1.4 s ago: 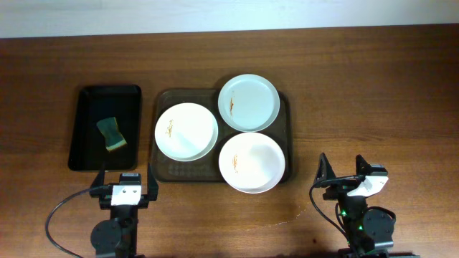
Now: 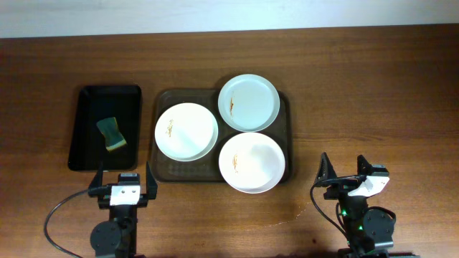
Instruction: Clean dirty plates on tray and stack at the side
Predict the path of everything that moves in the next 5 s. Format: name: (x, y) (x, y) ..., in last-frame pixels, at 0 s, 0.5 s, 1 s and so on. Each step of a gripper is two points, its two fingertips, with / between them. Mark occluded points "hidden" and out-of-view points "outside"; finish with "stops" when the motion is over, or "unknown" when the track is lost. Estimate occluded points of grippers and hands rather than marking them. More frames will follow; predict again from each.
green and yellow sponge: (111, 134) hidden hidden hidden hidden (111, 134) (111, 134) (112, 134) (118, 130) (153, 127) (181, 127)
pale pink plate: (252, 163) (252, 163) (252, 163) (252, 163) (252, 163) (252, 163) (252, 163) (252, 163) (252, 163) (256, 164) (261, 166)
robot's left gripper: (104, 163)/(145, 162) (106, 162)/(146, 162) (102, 155)/(146, 158) (113, 117)/(151, 119) (118, 129)/(152, 124) (89, 115)/(124, 105) (97, 121)/(130, 111) (104, 133)/(129, 122) (112, 131)/(112, 131) (156, 118)/(156, 118) (183, 142)/(183, 142)
robot's right gripper: (325, 154)/(358, 156) (325, 154)/(358, 156) (322, 154)/(357, 151) (276, 97)/(310, 95) (217, 110)/(249, 108) (208, 122)/(226, 123) (208, 130)/(216, 131) (212, 134)/(212, 134) (211, 135)/(211, 135) (225, 132)/(225, 132) (224, 133)/(225, 133)

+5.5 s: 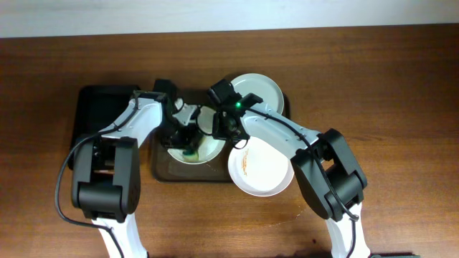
green and yellow sponge: (191, 148) (166, 147) (152, 119) (132, 105) (127, 102) (126, 101) (126, 101) (125, 100) (125, 99) (125, 99) (133, 106)
cream white plate: (196, 135) (186, 140) (185, 139) (184, 138) (209, 94) (259, 96) (313, 111) (356, 124) stops
pale pink plate: (261, 166) (261, 166) (261, 166) (261, 166) (261, 166) (261, 166) (261, 166) (261, 166) (245, 162) (197, 150) (189, 144)
robot's left gripper: (197, 146)/(197, 146) (165, 147)/(165, 147) (172, 132)/(172, 132) (130, 97)/(130, 97) (128, 95)/(128, 95) (128, 95)/(128, 95) (127, 93)/(127, 93) (127, 92)/(127, 92) (127, 92)/(127, 92) (127, 91)/(127, 91) (134, 98)/(134, 98)
robot's right gripper: (225, 134)/(225, 134) (217, 135)/(217, 135) (217, 135)/(217, 135) (212, 137)/(217, 138) (244, 89)/(245, 89) (272, 85)/(273, 85) (378, 139)/(393, 149) (294, 144)/(311, 149) (285, 176)/(285, 176) (218, 149)/(233, 152) (221, 146)/(221, 146)

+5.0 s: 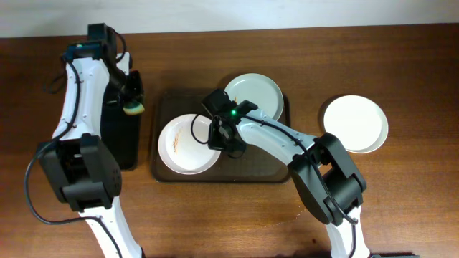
green and yellow sponge: (133, 106) (179, 128) (188, 137) (174, 137) (148, 111) (131, 107) (128, 108) (128, 108) (127, 108) (127, 108) (153, 108)
pale pink plate: (189, 144) (193, 140) (193, 140) (191, 140) (197, 140) (223, 117) (327, 116) (357, 118) (351, 118) stops
pale blue plate: (252, 102) (252, 102) (252, 102) (252, 102) (252, 102) (252, 102) (252, 102) (252, 102) (252, 102) (232, 132) (216, 132)
robot's left gripper: (134, 98)/(134, 98) (185, 122)/(185, 122) (191, 128)/(191, 128) (184, 126)/(184, 126) (171, 104)/(171, 104) (130, 104)/(130, 104) stops
robot's right gripper: (221, 146)/(221, 146) (224, 143)/(224, 143) (224, 143)/(224, 143) (223, 143)/(224, 143) (223, 142)/(223, 142) (256, 112)/(256, 112) (379, 104)/(379, 104) (352, 122)/(369, 134) (276, 105)/(290, 110) (269, 137)/(270, 137) (230, 121)/(242, 125)

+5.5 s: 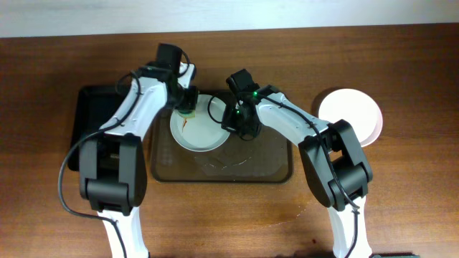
green and yellow sponge: (186, 110) (192, 125) (199, 148) (169, 109) (156, 94) (131, 100) (110, 109) (112, 121) stops
pale blue plate: (201, 123) (199, 129) (199, 129) (226, 99) (243, 102) (308, 114) (349, 116) stops
robot's left gripper: (188, 101)/(188, 101) (196, 121)/(196, 121) (203, 150)/(203, 150) (161, 92)/(161, 92) (160, 90)/(160, 90) (156, 92)/(156, 92) (110, 107)/(112, 107) (69, 75)/(107, 68) (69, 75)/(107, 68) (69, 75)/(107, 68) (42, 50)/(88, 41)
robot's right gripper: (229, 130)/(229, 130) (228, 131)/(228, 131) (227, 130)/(228, 130) (260, 104)/(260, 104) (259, 91)/(259, 91) (382, 118)/(382, 118) (357, 108)/(386, 129) (388, 114)/(432, 137) (365, 137)/(406, 146) (334, 152)/(368, 157) (334, 152)/(368, 157)

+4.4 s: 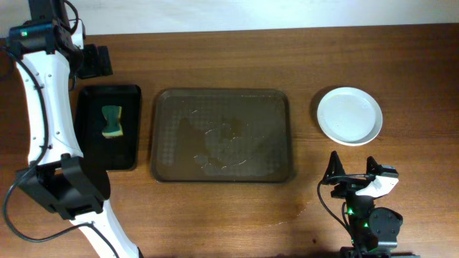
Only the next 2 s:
robot's left gripper: (69, 75)/(107, 68) (66, 73)/(105, 66) (61, 129)/(106, 118) (101, 166)/(141, 163) (101, 166)/(141, 163)

